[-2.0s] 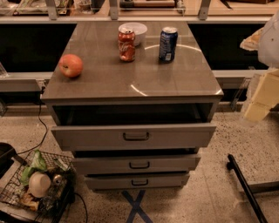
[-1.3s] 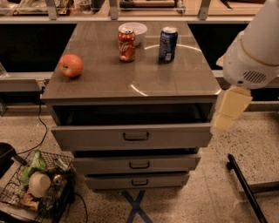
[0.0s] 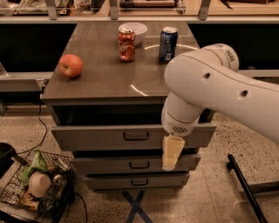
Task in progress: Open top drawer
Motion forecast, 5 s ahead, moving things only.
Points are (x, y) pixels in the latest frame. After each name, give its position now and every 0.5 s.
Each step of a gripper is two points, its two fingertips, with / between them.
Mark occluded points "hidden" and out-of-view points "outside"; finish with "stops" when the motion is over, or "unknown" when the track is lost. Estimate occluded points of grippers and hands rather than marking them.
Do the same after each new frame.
grey top drawer with black handle: (134, 128) (134, 128) (134, 128) (134, 128) (134, 128) (134, 128) (134, 131) (134, 136) (134, 139) (134, 140) (134, 142)
robot gripper with yellow fingers: (168, 170)/(166, 107) (163, 173)/(160, 112) (153, 182)/(150, 123) (148, 184)/(146, 126) (143, 186)/(141, 128) (138, 187)/(137, 131) (136, 174)/(136, 141) (136, 166)/(136, 151) (137, 164)/(136, 156) (137, 165)/(136, 159) (137, 166)/(136, 161)

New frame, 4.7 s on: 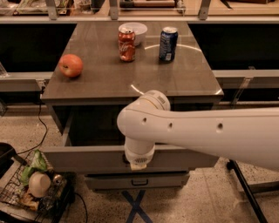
robot gripper with yellow fingers: (137, 166)/(136, 160) (137, 167)/(136, 162) (136, 169)/(136, 163) (136, 170)/(135, 164) (136, 170)/(136, 164) (136, 169)/(136, 163) (142, 161)/(142, 155) (156, 136)/(156, 130) (160, 119)/(161, 114) (153, 124)/(153, 119) (146, 128)/(146, 124)

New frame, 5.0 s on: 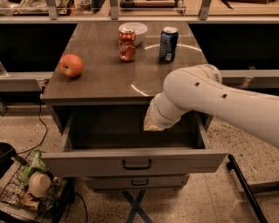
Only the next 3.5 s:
grey top drawer with black handle: (134, 144) (134, 145) (134, 147) (134, 151) (134, 160) (134, 166) stops
robot gripper with yellow fingers: (146, 128)/(146, 124) (142, 139)/(142, 134) (138, 149)/(138, 144) (134, 159)/(134, 154) (133, 169)/(133, 164) (131, 176)/(131, 171) stops

